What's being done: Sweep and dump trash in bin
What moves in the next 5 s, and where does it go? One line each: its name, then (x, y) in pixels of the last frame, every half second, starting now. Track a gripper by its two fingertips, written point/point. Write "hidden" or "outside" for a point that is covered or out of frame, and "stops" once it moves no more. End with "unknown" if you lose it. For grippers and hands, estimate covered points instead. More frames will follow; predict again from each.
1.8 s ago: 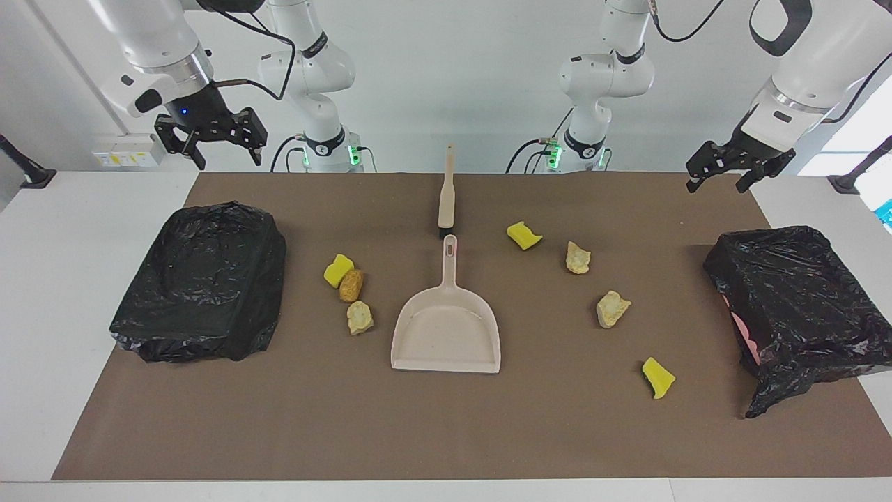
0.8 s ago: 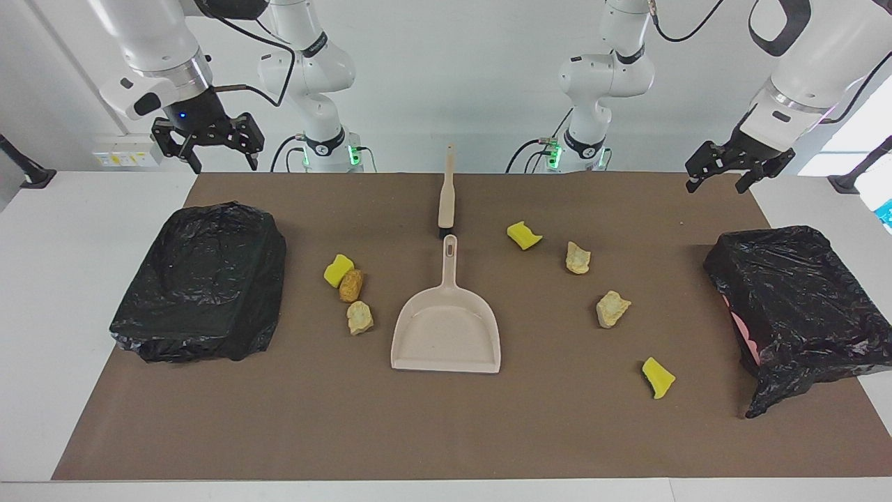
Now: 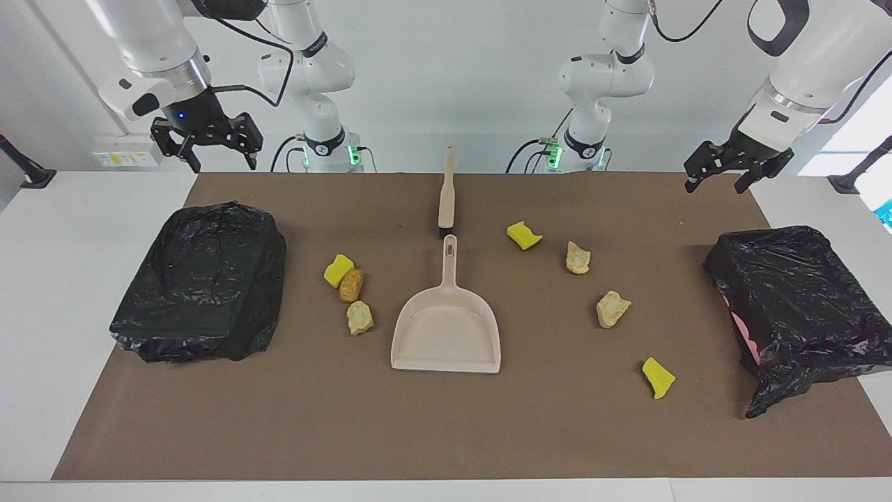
beige hand brush: (446, 195) (446, 195) (446, 195) (446, 195) (446, 195) (446, 195) (446, 195) (446, 195) (464, 202) (506, 226) (570, 268)
robot's left gripper: (692, 189)/(738, 189) (686, 189)/(732, 190) (615, 207)/(660, 209) (543, 218)/(583, 219) (489, 197)/(526, 200) (444, 174)/(477, 177) (430, 171)/(460, 173) (431, 174)/(455, 176) (455, 180)/(464, 180) (489, 190)/(498, 189) (554, 234)/(565, 234)
robot's right gripper: (200, 169)/(252, 167) (202, 171)/(254, 168) (202, 170)/(253, 167) (203, 170)/(254, 167) (207, 172)/(258, 168) (222, 184)/(271, 180) (241, 194)/(288, 189) (246, 199)/(293, 195) (247, 200)/(293, 195) (294, 207)/(340, 205) (374, 247)/(416, 249)

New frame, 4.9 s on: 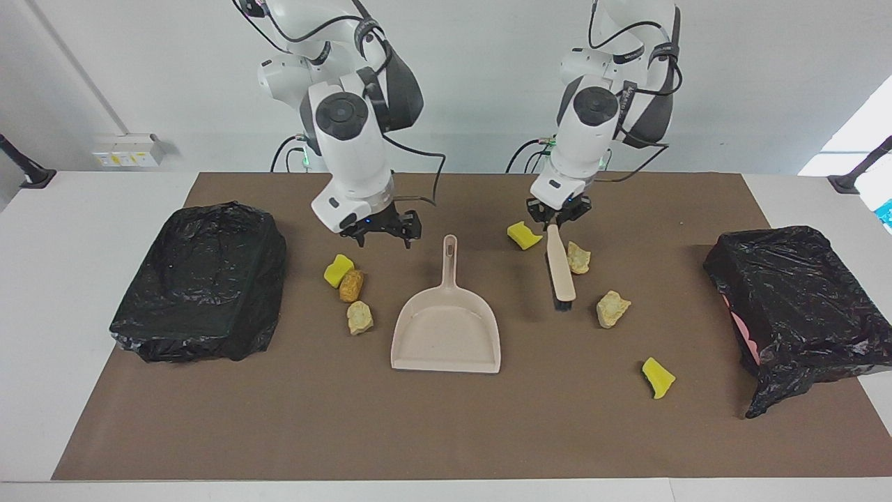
beige hand brush: (559, 262) (628, 298) (696, 334) (690, 355) (653, 335) (601, 302) (592, 287) (611, 280) (621, 279) (600, 278) (566, 270)
beige dustpan: (446, 319) (446, 319) (446, 319) (449, 320) (461, 321) (464, 316) (452, 283) (450, 247) (453, 230) stops
golden croissant piece: (612, 308) (612, 308) (612, 308) (612, 308) (608, 305) (588, 291) (576, 282) (576, 282) (575, 281) (569, 279) (545, 272)
yellow sponge wedge: (658, 376) (658, 376) (658, 376) (653, 373) (625, 351) (575, 312) (559, 300) (556, 298) (556, 298) (553, 298) (533, 294)
robot's left gripper: (543, 227)/(553, 227) (616, 263)/(627, 264) (686, 297)/(698, 299) (691, 325)/(703, 328) (659, 303)/(670, 307) (612, 266)/(622, 270) (586, 246)/(596, 250) (614, 248)/(625, 250) (618, 251)/(629, 251) (596, 249)/(606, 250) (569, 243)/(579, 246)
robot's right gripper: (362, 243)/(404, 244) (417, 260)/(457, 260) (436, 266)/(473, 264) (439, 269)/(464, 268) (445, 269)/(458, 267) (431, 267)/(443, 261) (395, 243)/(405, 234) (393, 224)/(400, 214) (398, 207)/(403, 198) (409, 211)/(414, 202) (410, 211)/(415, 202)

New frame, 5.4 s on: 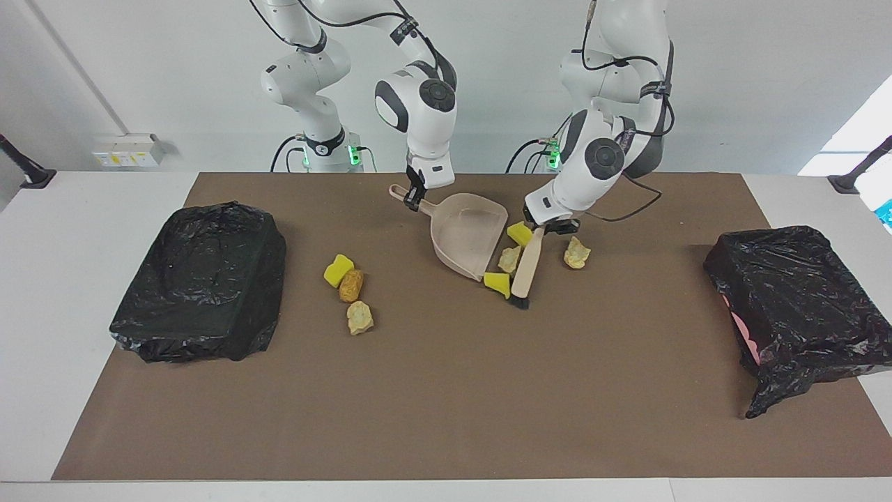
beige hand brush: (530, 259) (494, 232) (518, 230) (588, 242) (600, 241) (581, 236) (523, 219) (496, 214) (516, 229) (525, 235) (518, 235)
beige dustpan: (461, 231) (461, 231) (461, 231) (461, 231) (461, 231) (461, 231) (461, 231) (461, 231) (461, 232) (430, 241) (380, 255)
yellow sponge piece: (523, 234) (513, 225) (513, 224) (513, 223) (513, 223) (513, 223) (494, 218) (470, 212) (472, 213) (445, 219) (398, 227)
pale pastry piece: (576, 252) (576, 252) (576, 252) (576, 252) (576, 252) (563, 252) (505, 237) (470, 227) (471, 229) (441, 238) (391, 250)
golden croissant piece: (510, 259) (480, 232) (492, 240) (499, 243) (499, 243) (499, 243) (485, 243) (465, 243) (466, 245) (431, 253) (374, 266)
yellow sponge wedge: (498, 283) (460, 257) (456, 254) (457, 254) (457, 254) (457, 254) (455, 253) (452, 252) (452, 254) (415, 263) (353, 276)
robot's left gripper: (535, 229)/(544, 233) (504, 200)/(512, 204) (512, 196)/(522, 198) (575, 213)/(585, 213) (596, 217)/(605, 216) (570, 208)/(580, 207) (520, 191)/(529, 193) (486, 179)/(495, 182) (515, 202)/(524, 204) (538, 211)/(547, 213) (510, 206)/(519, 206)
robot's right gripper: (414, 210)/(419, 201) (414, 210)/(419, 201) (414, 210)/(419, 201) (414, 211)/(419, 202) (414, 211)/(419, 202) (414, 211)/(419, 202) (414, 211)/(419, 203) (414, 212)/(418, 203) (414, 212)/(419, 203) (398, 216)/(405, 208) (319, 220)/(329, 210)

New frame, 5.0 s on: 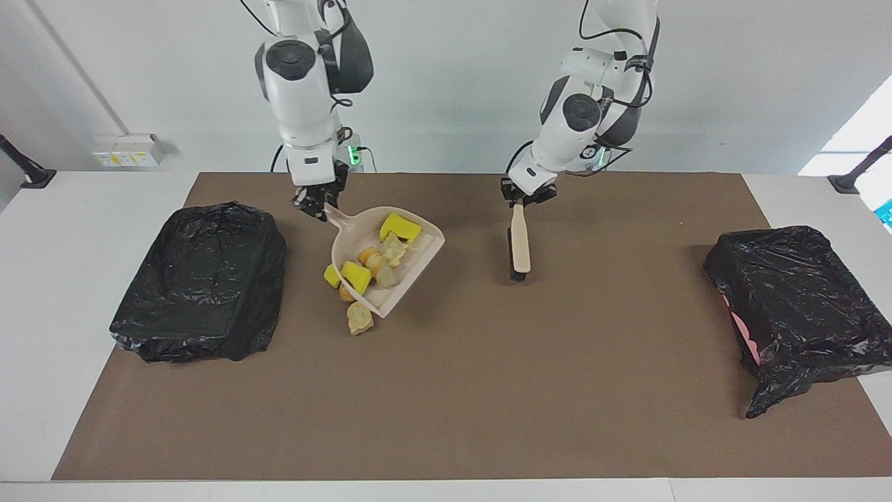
beige hand brush: (519, 236) (481, 214) stops
beige dustpan: (382, 255) (283, 255) (188, 239) (164, 238) (154, 240) (145, 239) (139, 233) (204, 208) (289, 220) (360, 252) (422, 307)
yellow sponge piece: (400, 227) (305, 227) (213, 211) (196, 213) (208, 219) (226, 221) (226, 223) hidden (226, 223) stops
pale pastry piece: (393, 250) (295, 250) (203, 233) (192, 235) (212, 250) (232, 267) stops
golden croissant piece: (376, 266) (277, 269) (184, 250) (171, 251) (199, 250) (237, 243) (237, 244) hidden (237, 244) stops
yellow sponge wedge: (355, 276) (253, 280) (159, 261) (148, 261) (166, 268) (187, 277) (196, 282) (190, 291) stops
robot's left gripper: (511, 206)/(520, 207) (472, 187)/(481, 187) (472, 195)/(491, 194) (512, 237)/(545, 234) (581, 265)/(616, 265) (649, 257)/(685, 260) (669, 226)/(712, 227) (669, 193)/(717, 196) stops
robot's right gripper: (322, 219)/(332, 210) (221, 221)/(232, 211) (121, 200)/(134, 191) (88, 201)/(99, 191) (82, 207)/(90, 194) (76, 213)/(80, 200) (73, 210)/(76, 195) (123, 155)/(132, 143) (238, 165)/(252, 158) (334, 188)/(349, 186) (426, 245)/(441, 245)

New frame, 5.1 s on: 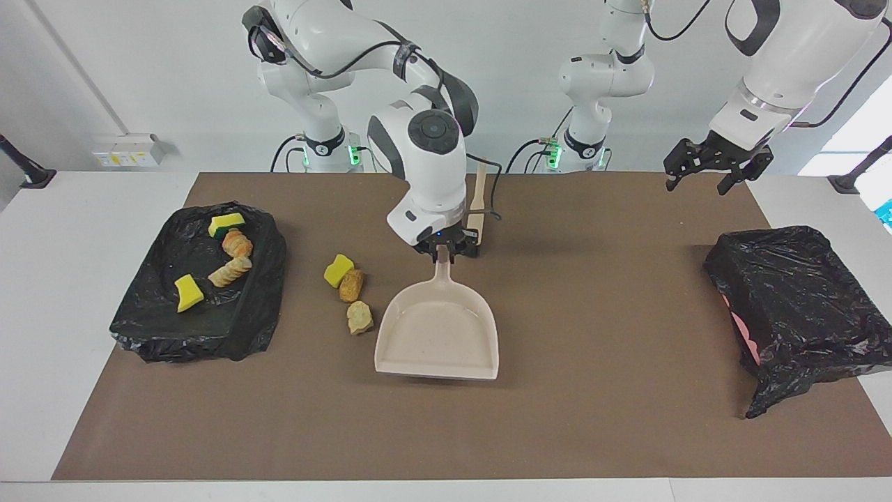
beige hand brush: (475, 212) hidden hidden hidden (475, 212) (475, 212) (475, 212) (475, 212) (467, 212) (440, 209) (383, 218)
beige dustpan: (438, 323) (467, 343) (472, 347) stops
robot's right gripper: (438, 261)/(452, 262) (467, 284)/(481, 285) (468, 292)/(483, 293) (450, 282)/(491, 285) (429, 242)/(472, 245) (460, 200)/(498, 201) (463, 178)/(495, 181) (459, 181)/(489, 184) (469, 184)/(478, 185) (445, 177)/(454, 179) (387, 181)/(398, 183)

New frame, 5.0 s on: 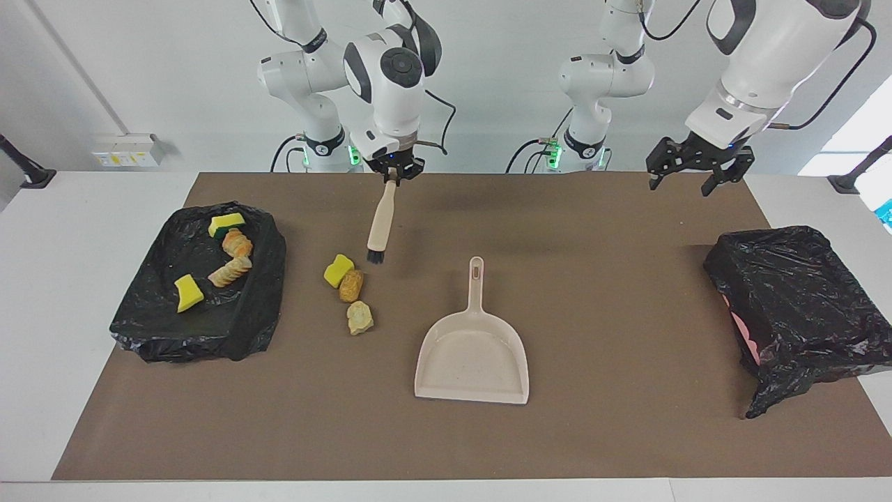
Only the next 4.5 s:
beige hand brush: (383, 218) (342, 237) (312, 252) (327, 258) (339, 256) (324, 262) (309, 274) (315, 265) (352, 252) (390, 242)
beige dustpan: (472, 349) (472, 349) (472, 349) (472, 349) (472, 349) (471, 350) (482, 354) (489, 329) (489, 312) (490, 298)
yellow sponge piece: (339, 271) (339, 271) (339, 271) (349, 267) (356, 266) (337, 276) (336, 276) (340, 276) (372, 272) (409, 270)
brown bread roll: (351, 286) (351, 286) (351, 286) (359, 285) (371, 284) (371, 284) (371, 284) (371, 284) (386, 285) (402, 287)
robot's left gripper: (657, 187)/(705, 191) (562, 197)/(610, 205) (491, 242)/(533, 249) (463, 266)/(503, 271) (454, 281)/(493, 285) (470, 289)/(483, 290) (492, 289)/(506, 292) (513, 268)/(525, 274) (532, 263)/(541, 272) (539, 258)/(546, 267)
robot's right gripper: (388, 180)/(399, 183) (338, 199)/(348, 201) (300, 216)/(311, 216) (322, 221)/(332, 221) (337, 216)/(347, 216) (319, 222)/(330, 223) (303, 237)/(314, 237) (304, 228)/(315, 228) (350, 215)/(361, 215) (390, 203)/(400, 203)

